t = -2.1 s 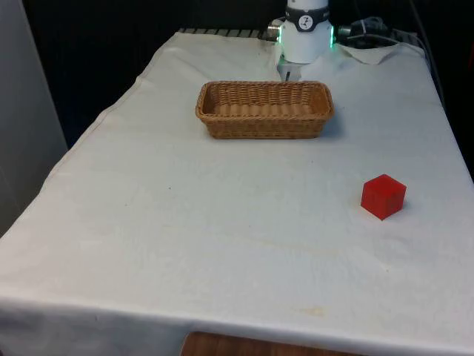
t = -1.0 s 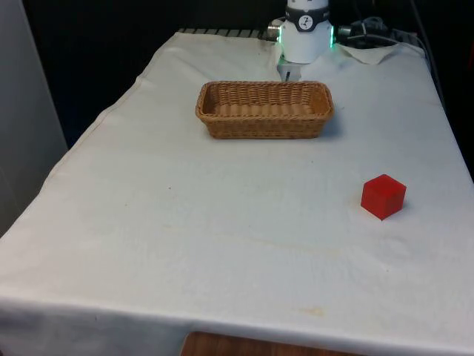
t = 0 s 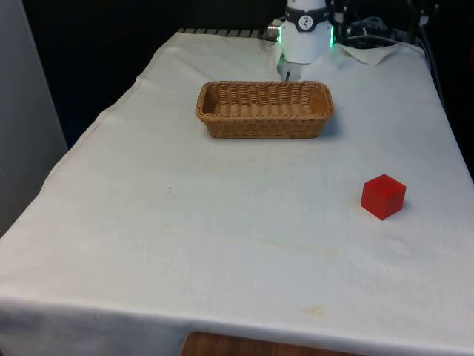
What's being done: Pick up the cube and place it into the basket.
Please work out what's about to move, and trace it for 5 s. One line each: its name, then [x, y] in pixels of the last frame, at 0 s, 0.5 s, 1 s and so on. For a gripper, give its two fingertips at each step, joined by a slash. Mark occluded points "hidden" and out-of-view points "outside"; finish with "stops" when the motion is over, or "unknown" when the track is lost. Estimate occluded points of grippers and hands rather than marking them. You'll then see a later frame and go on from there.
black two-finger gripper: [344, 44]/[412, 44] [361, 70]/[428, 71] [363, 104]/[429, 105] [367, 130]/[431, 129] [374, 147]/[436, 146] [382, 163]/[441, 162] [381, 170]/[438, 165] [378, 179]/[433, 172] [372, 187]/[424, 177] [367, 195]/[418, 184] [366, 200]/[413, 188]

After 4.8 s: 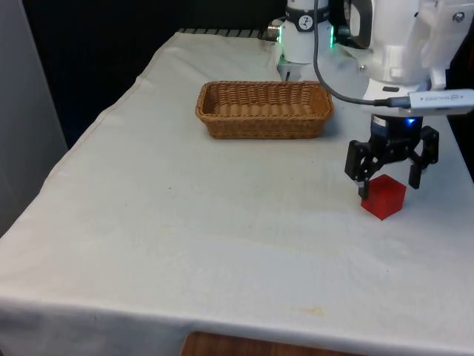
red cube: [384, 197] [385, 196] [387, 195] [388, 188] [386, 159] [384, 130] [376, 106] [360, 92] [344, 77] [329, 71] [314, 67]
black two-finger gripper: [364, 200]/[414, 188] [368, 201]/[411, 189] [371, 203]/[408, 190] [373, 199]/[405, 185] [371, 169]/[403, 156] [370, 140]/[402, 126] [363, 116]/[394, 103] [347, 102]/[377, 88] [331, 87]/[360, 74] [316, 80]/[344, 68] [301, 76]/[327, 64]

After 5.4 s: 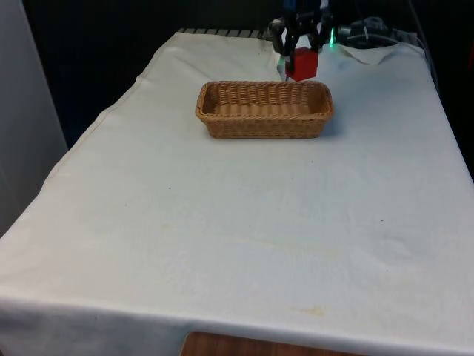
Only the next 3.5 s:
red cube: [301, 64] [276, 72] [264, 85] [262, 91] [259, 97] [257, 101] stops
black two-finger gripper: [289, 72]/[314, 61] [264, 82]/[287, 70] [253, 94]/[276, 82] [248, 99]/[276, 88] [243, 104]/[277, 94] [239, 104]/[277, 94] [237, 96]/[276, 85] [236, 88]/[276, 76]

